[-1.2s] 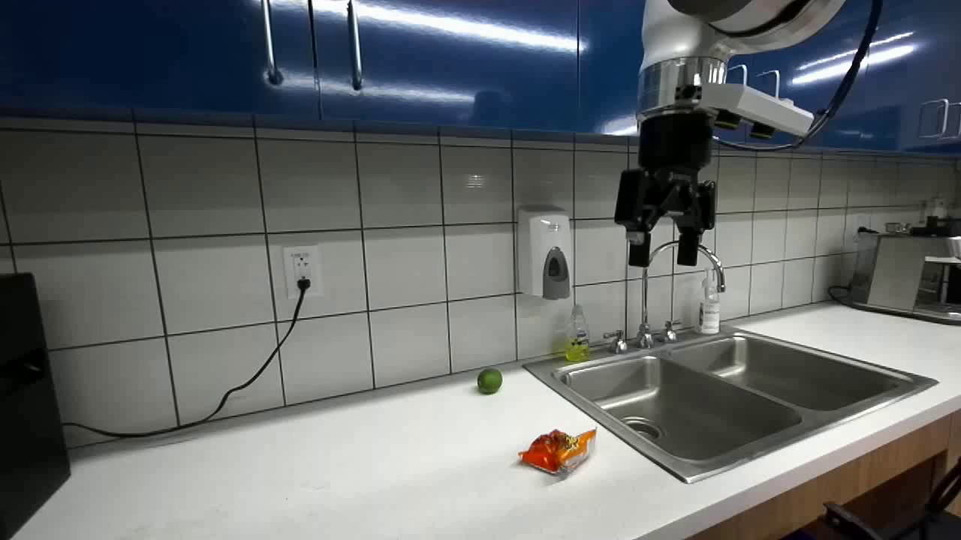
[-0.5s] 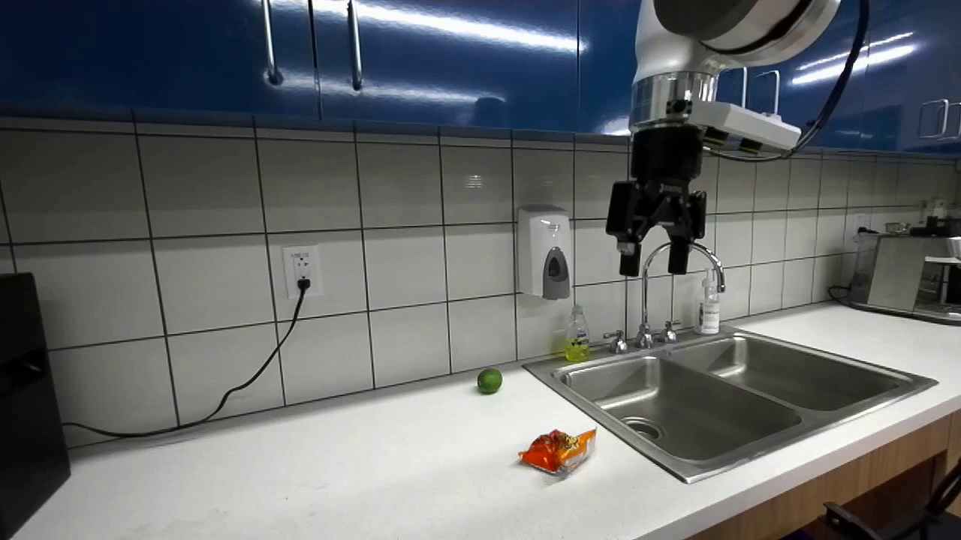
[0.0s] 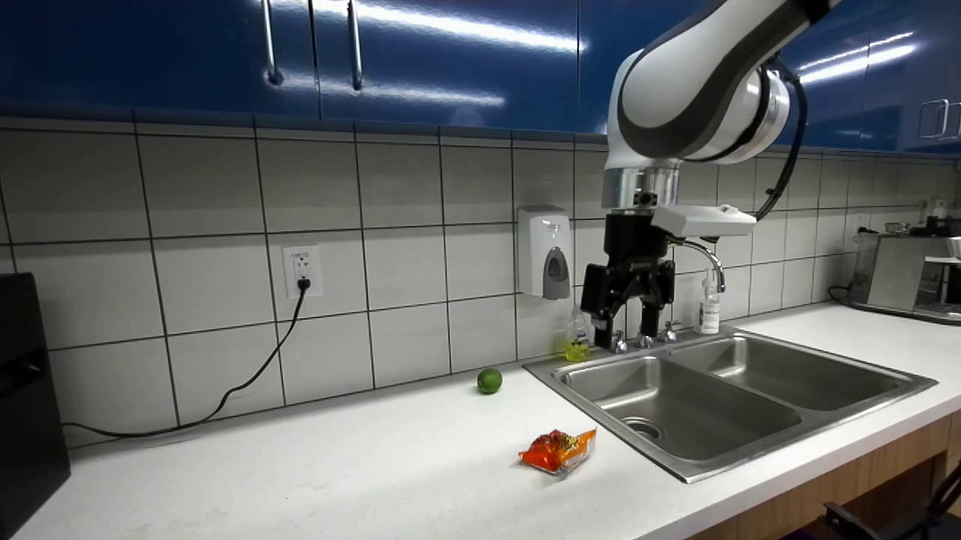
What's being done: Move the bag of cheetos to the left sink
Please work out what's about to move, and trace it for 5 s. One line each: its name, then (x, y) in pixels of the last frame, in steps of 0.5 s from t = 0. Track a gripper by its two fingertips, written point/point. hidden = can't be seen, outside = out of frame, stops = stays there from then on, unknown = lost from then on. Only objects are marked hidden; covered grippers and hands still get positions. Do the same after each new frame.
orange Cheetos bag: (557, 451) (557, 451) (557, 451) (557, 451) (557, 451) (557, 451) (557, 451) (558, 452) (559, 453) (553, 450) (546, 434)
gripper: (644, 335)/(605, 347) (617, 365)/(582, 384) (597, 376)/(565, 397) (586, 389)/(554, 411) (583, 412)/(552, 434) (575, 424)/(544, 446) (569, 427)/(538, 448) (564, 436)/(540, 452) (553, 443)/(548, 446) (550, 443)/(550, 444) (537, 422)/(537, 423)

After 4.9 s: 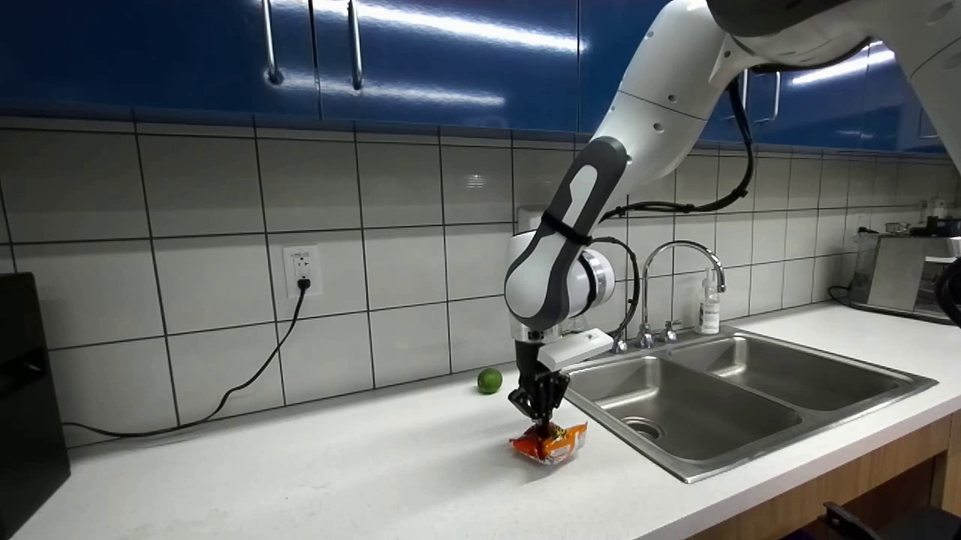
orange Cheetos bag: (548, 444) (540, 406) (564, 383) (619, 370) (662, 366) (680, 395) (689, 434) (691, 455) stops
gripper: (543, 434)/(543, 434) (531, 392)/(531, 392) (554, 375)/(553, 375) (613, 362)/(612, 362) (656, 356)/(656, 356) (673, 385)/(673, 385) (687, 428)/(686, 428) (695, 453)/(690, 453) (698, 442)/(669, 442) (681, 401)/(643, 401) (676, 379)/(638, 382)

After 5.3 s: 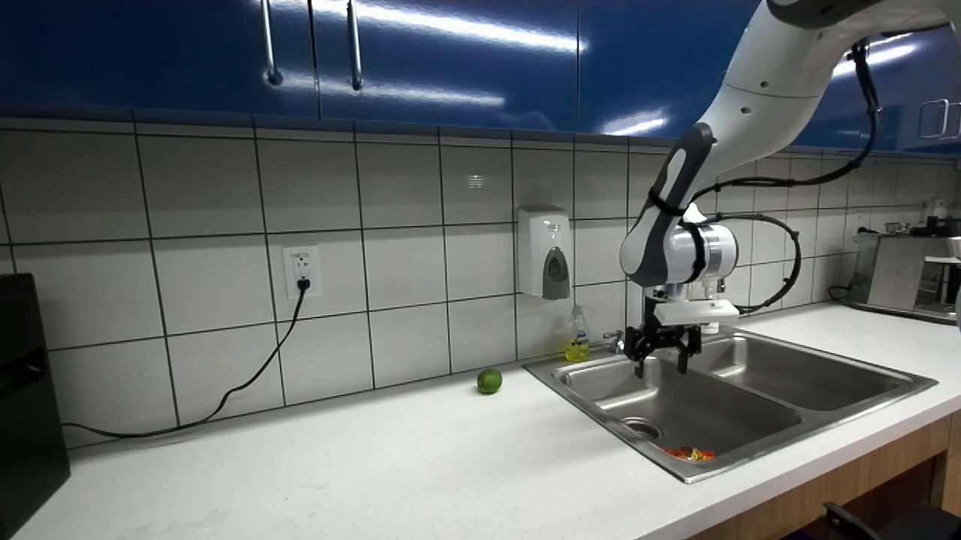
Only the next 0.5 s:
gripper: (680, 372)/(641, 377) (701, 364)/(661, 372)

